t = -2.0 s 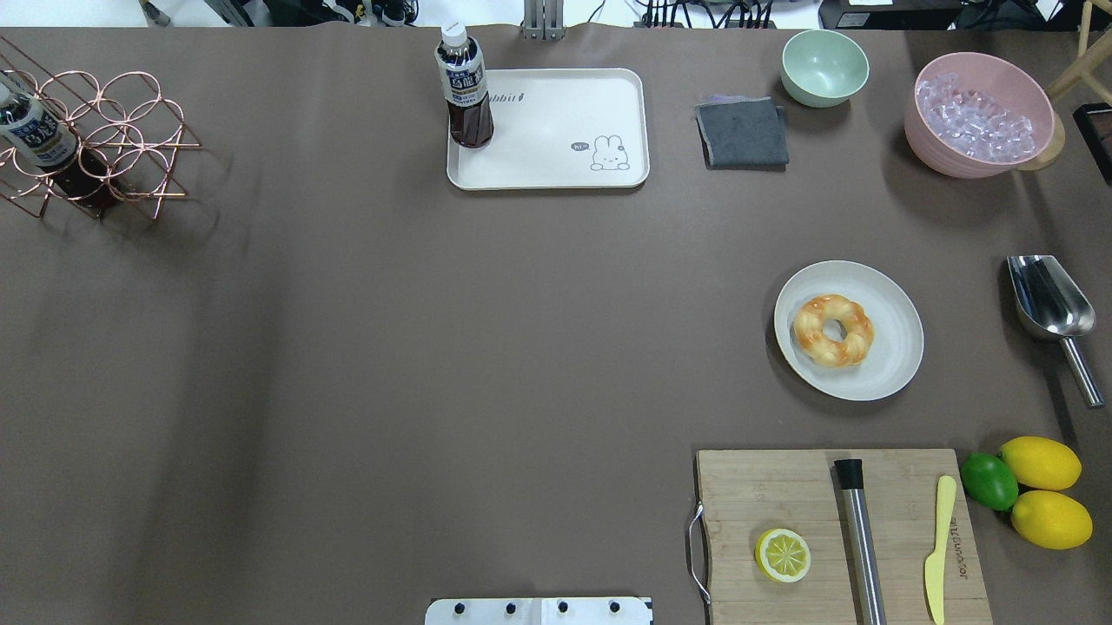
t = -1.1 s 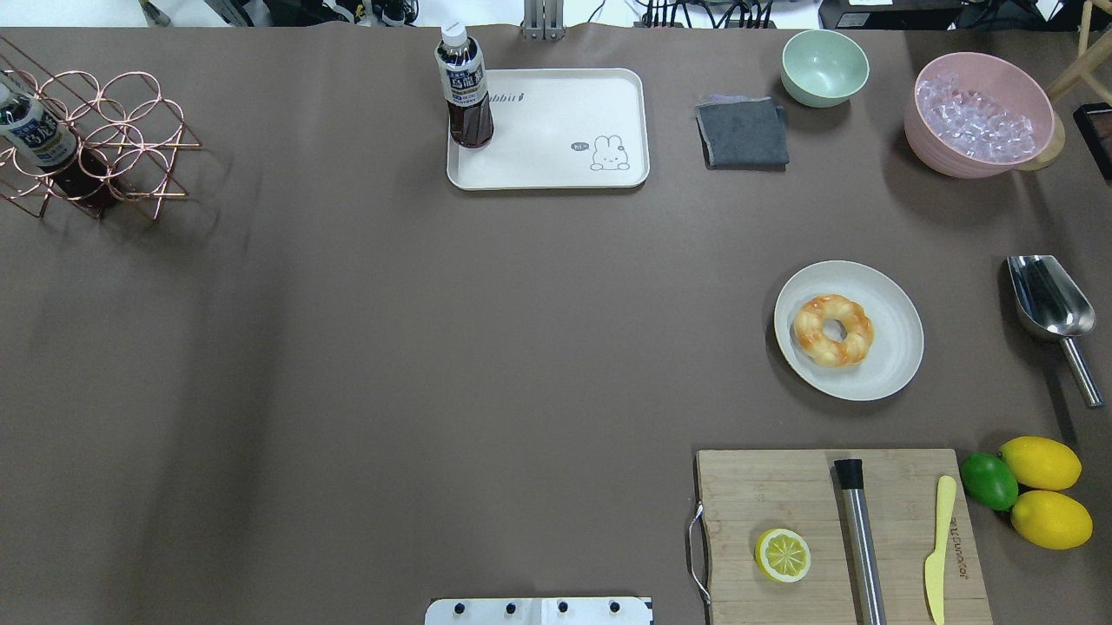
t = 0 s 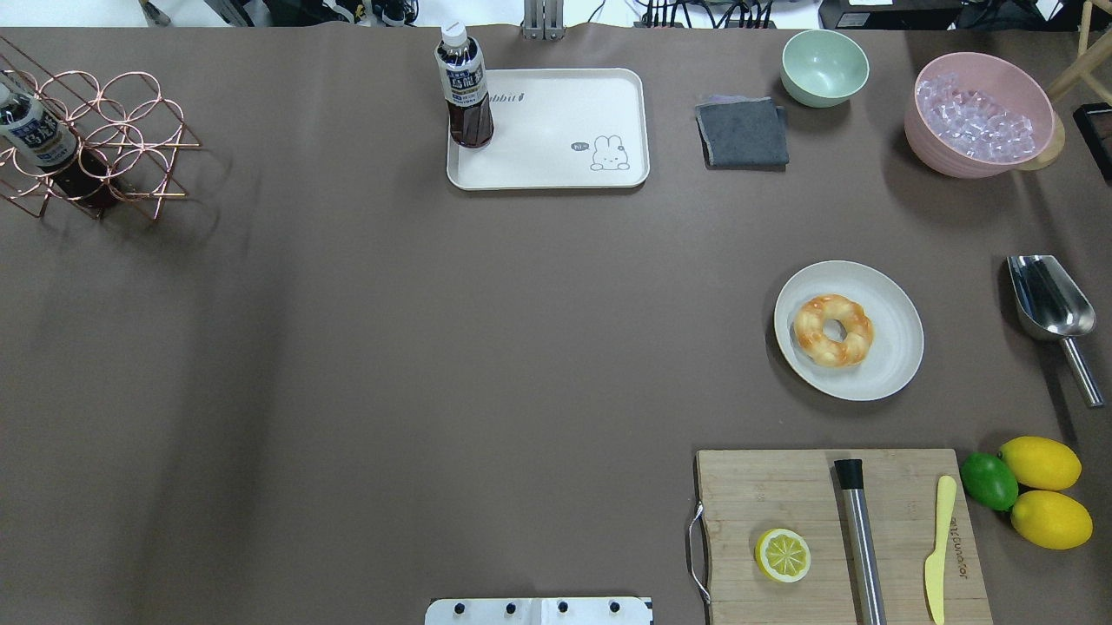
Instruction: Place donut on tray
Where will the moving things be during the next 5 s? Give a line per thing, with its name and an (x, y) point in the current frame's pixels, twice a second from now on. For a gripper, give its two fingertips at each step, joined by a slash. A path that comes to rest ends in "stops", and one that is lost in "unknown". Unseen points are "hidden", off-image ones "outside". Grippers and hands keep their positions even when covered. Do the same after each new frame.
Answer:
white round plate: (850, 330) (850, 330) (850, 330) (850, 330) (850, 330) (850, 330) (840, 321) (803, 285) (730, 211) (656, 136) (606, 102)
golden glazed donut: (832, 330) (832, 330) (832, 330) (832, 330) (832, 330) (832, 330) (822, 322) (787, 287) (716, 214) (645, 141) (597, 107)
robot's right gripper: outside outside outside (1028, 279)/(1090, 297) (927, 298)/(984, 317) (880, 333)/(931, 352) (896, 347)/(907, 352) (901, 317)/(903, 318) (844, 227)/(845, 228) (721, 143)/(723, 144) (647, 130)/(648, 131)

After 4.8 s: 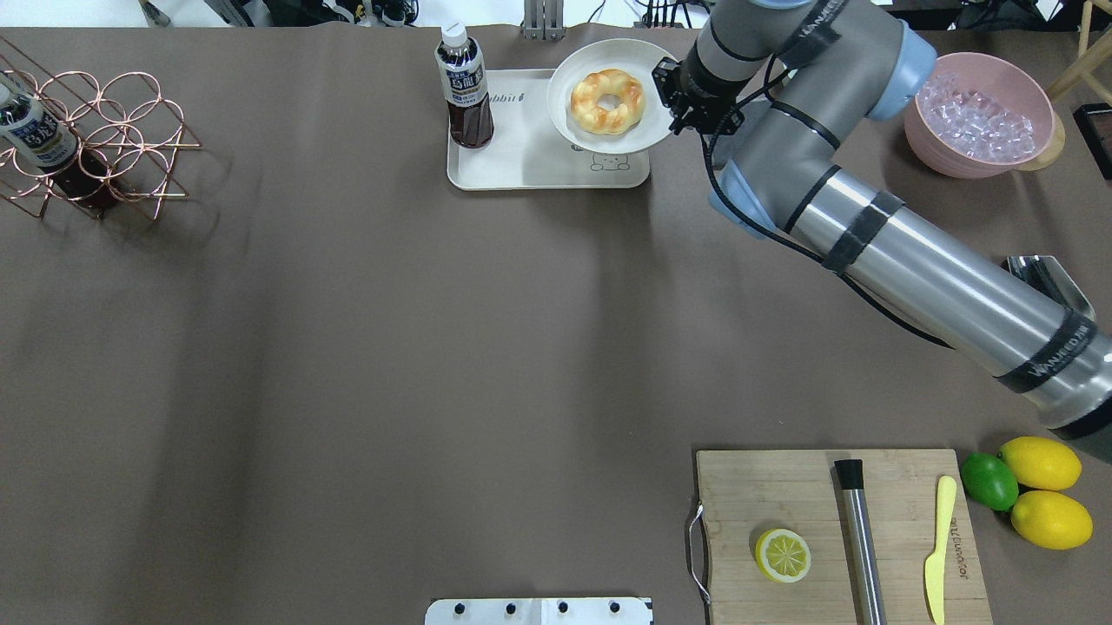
white round plate: (615, 95) (595, 109) (579, 121) stops
golden glazed donut: (606, 101) (586, 114) (568, 125) stops
robot's right gripper: (673, 128)/(675, 129) (633, 139)/(634, 140) (624, 132)/(635, 142) (636, 100)/(687, 137) (777, 131)/(844, 159) (950, 180)/(1027, 194) outside outside outside outside outside

